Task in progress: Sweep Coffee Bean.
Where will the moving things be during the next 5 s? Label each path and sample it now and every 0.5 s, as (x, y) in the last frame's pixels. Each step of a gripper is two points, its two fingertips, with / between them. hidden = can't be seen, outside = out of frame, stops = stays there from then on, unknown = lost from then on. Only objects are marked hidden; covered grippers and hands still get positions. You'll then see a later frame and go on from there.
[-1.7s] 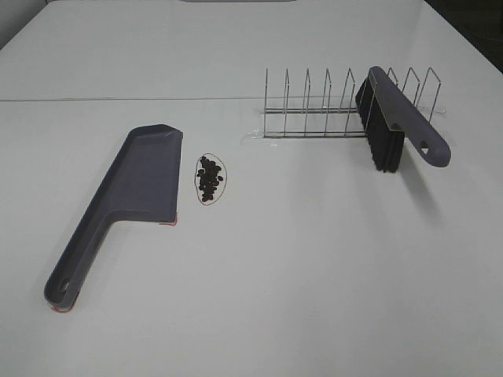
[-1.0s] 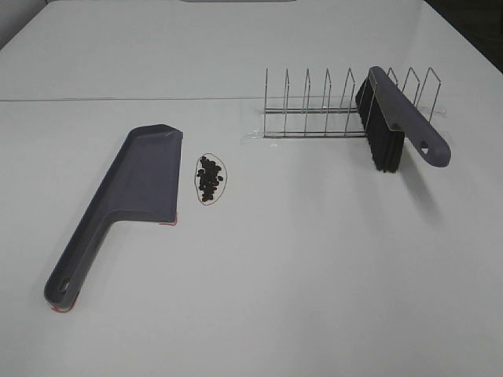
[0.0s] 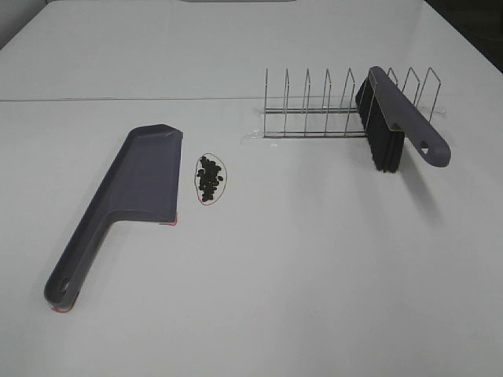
left gripper: outside outside outside outside outside outside outside outside (0, 215)/(55, 221) (19, 247)/(83, 248) (48, 250)/(105, 251)

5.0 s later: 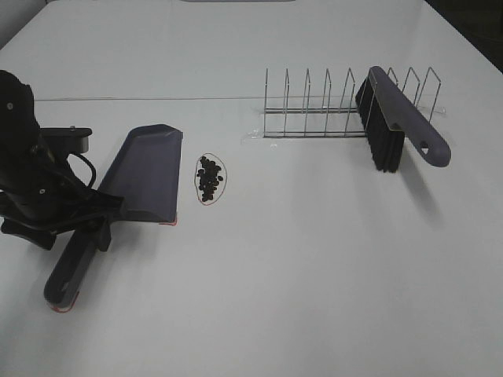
dark grey dustpan: (126, 200) (126, 200) (123, 198) (117, 176) (111, 154) (110, 154) stops
left gripper: (48, 250)/(105, 251) (58, 250)/(105, 253) (66, 248)/(99, 251) (60, 226)/(91, 230) (53, 206)/(85, 210) stops
right gripper: outside outside outside outside outside outside outside outside (390, 44)/(439, 41) (381, 76)/(424, 75) (373, 106)/(411, 106)

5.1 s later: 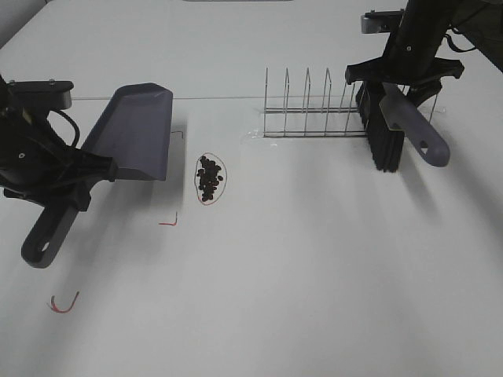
dark grey dustpan: (110, 158) (110, 158) (110, 159) (110, 159) (110, 160) (111, 182) (118, 204) (134, 208) stops
grey hand brush with black bristles: (395, 120) (395, 122) (396, 118) (406, 62) (419, 24) (440, 51) (406, 98) (360, 152) (310, 176) (237, 177) (200, 173)
pile of coffee beans: (209, 178) (209, 178) (209, 178) (209, 178) (209, 178) (209, 178) (209, 178) (209, 178) (209, 178) (187, 181) (148, 194)
left gripper: (52, 207)/(84, 211) (52, 207)/(84, 211) (52, 207)/(84, 211) (52, 207)/(84, 211) (52, 207)/(84, 211) (54, 224)/(85, 229) (64, 253)/(92, 258) (78, 257)/(106, 262) stops
right gripper: (373, 112)/(409, 110) (378, 116)/(408, 112) (384, 115)/(408, 109) (396, 54)/(421, 46) (411, 10)/(434, 5) (433, 37)/(453, 29) (391, 91)/(412, 81) (338, 151)/(357, 142) (285, 175)/(303, 165) (216, 176)/(237, 165) (181, 167)/(204, 158)

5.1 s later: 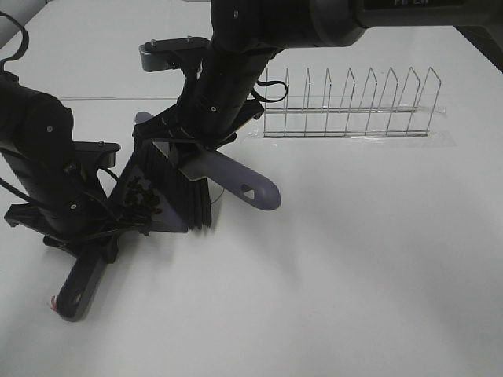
dark grey dustpan: (137, 208) (137, 208) (137, 208) (137, 208) (137, 208) (136, 202) (134, 185) stops
grey hand brush with black bristles: (196, 173) (244, 93) (361, 71) (445, 73) (444, 112) (430, 125) (429, 128) (426, 121) (420, 127) (412, 124) (407, 121)
pile of coffee beans: (142, 196) (142, 196) (142, 196) (142, 196) (142, 196) (142, 191) (139, 173) stops
left gripper: (81, 257)/(109, 262) (81, 257)/(109, 262) (81, 257)/(109, 262) (81, 257)/(109, 262) (81, 257)/(109, 262) (80, 252)/(109, 257) (77, 238)/(107, 242) stops
right gripper: (178, 166)/(200, 156) (224, 89)/(245, 80) (347, 64)/(369, 54) (434, 65)/(455, 55) (430, 105)/(451, 96) (413, 123)/(435, 113) (411, 125)/(433, 116) (412, 118)/(434, 109) (405, 123)/(428, 114) (398, 118)/(420, 111) (393, 114)/(416, 108)

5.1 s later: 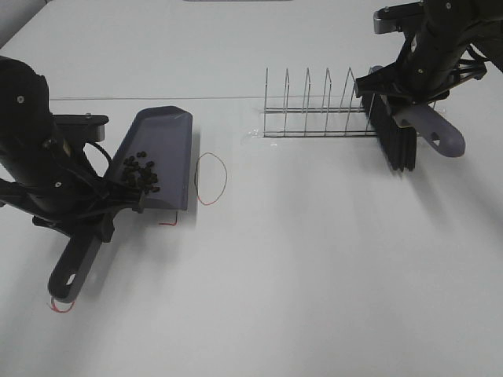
dark grey dustpan: (134, 185) (134, 185) (134, 185) (134, 185) (134, 185) (135, 185) (162, 188) (171, 202) (175, 206) stops
grey hand brush with black bristles: (406, 121) (405, 114) (399, 120) (392, 119) stops
pile of coffee beans: (140, 174) (140, 174) (140, 174) (140, 174) (141, 174) (141, 174) (168, 176) (175, 192) (177, 197) stops
left gripper: (76, 237)/(107, 242) (76, 236)/(107, 241) (76, 236)/(107, 241) (76, 236)/(107, 241) (77, 236)/(108, 241) (78, 236)/(108, 241) (107, 241)/(138, 246) (121, 252)/(149, 256) (112, 260)/(159, 262) (43, 236)/(107, 240) outside
right gripper: (391, 115)/(415, 108) (389, 109)/(414, 104) (387, 108)/(413, 104) (383, 105)/(427, 101) (387, 88)/(432, 83) (398, 100)/(442, 94) (428, 71)/(473, 65) (488, 95)/(498, 89) outside outside outside

